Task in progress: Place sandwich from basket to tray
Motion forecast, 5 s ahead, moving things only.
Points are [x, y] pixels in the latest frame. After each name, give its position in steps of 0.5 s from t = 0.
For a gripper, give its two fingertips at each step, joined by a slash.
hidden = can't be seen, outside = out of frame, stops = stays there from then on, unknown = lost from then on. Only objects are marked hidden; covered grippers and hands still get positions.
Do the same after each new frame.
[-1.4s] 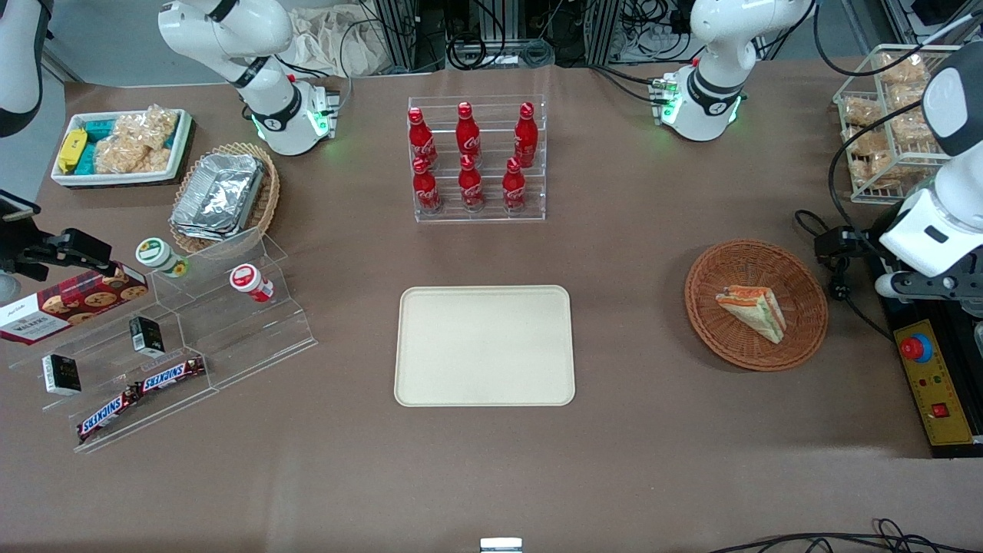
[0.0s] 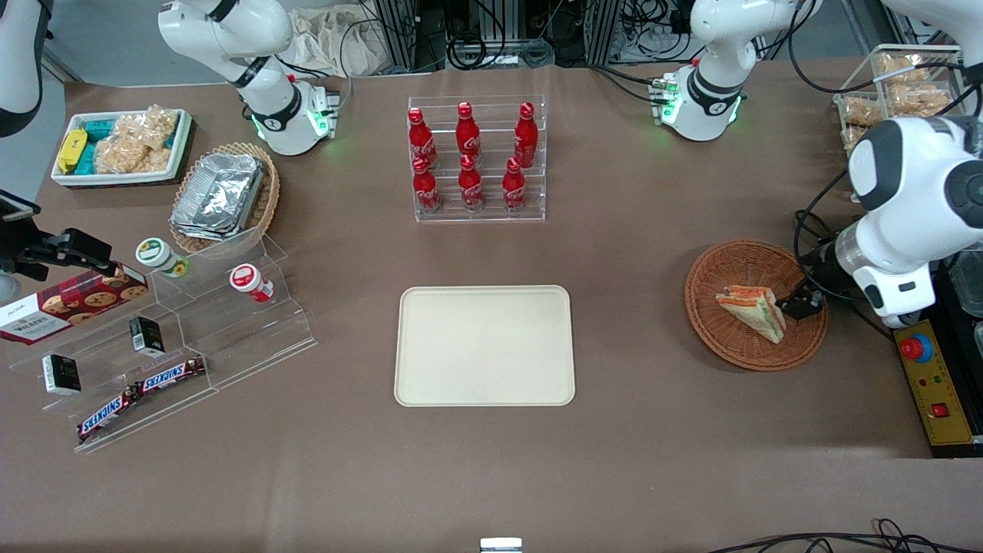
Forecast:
wrapped triangular sandwich: [754, 310] [754, 310] [754, 310] [754, 310] [753, 310] [756, 308] [755, 305] [728, 299] [638, 324] hidden hidden
gripper: [791, 313]/[808, 272] [771, 325]/[785, 285] [761, 326]/[773, 288] [762, 328]/[774, 290] [767, 323]/[774, 298] [769, 315]/[770, 309] [780, 310]/[783, 306] [754, 300]/[758, 296] [620, 337]/[625, 335] [557, 357]/[562, 356] [544, 351]/[564, 347]

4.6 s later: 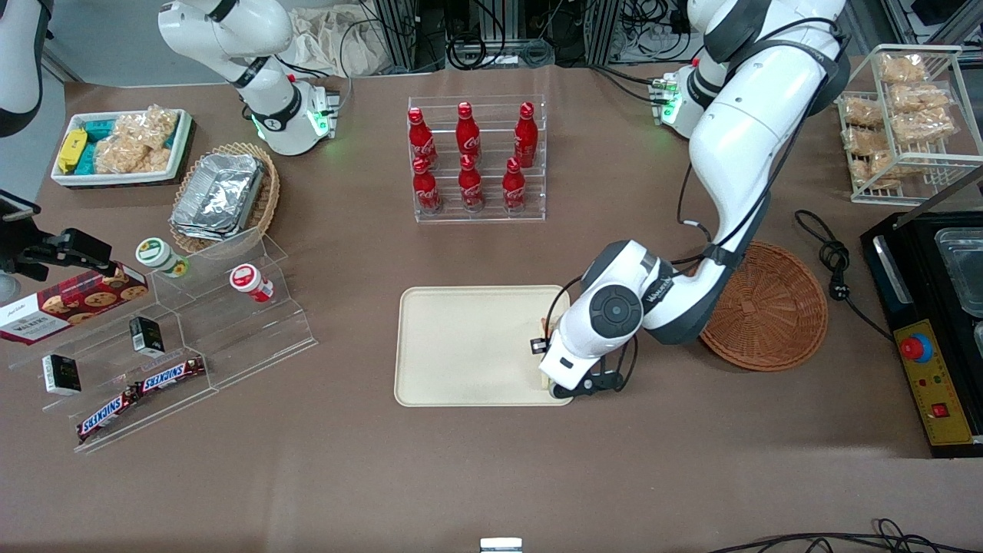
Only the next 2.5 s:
gripper: [553, 354]/[557, 353] [543, 349]/[569, 344] [583, 347]/[630, 336] [695, 340]/[745, 318] [728, 271]/[782, 262] [799, 249]/[857, 246]

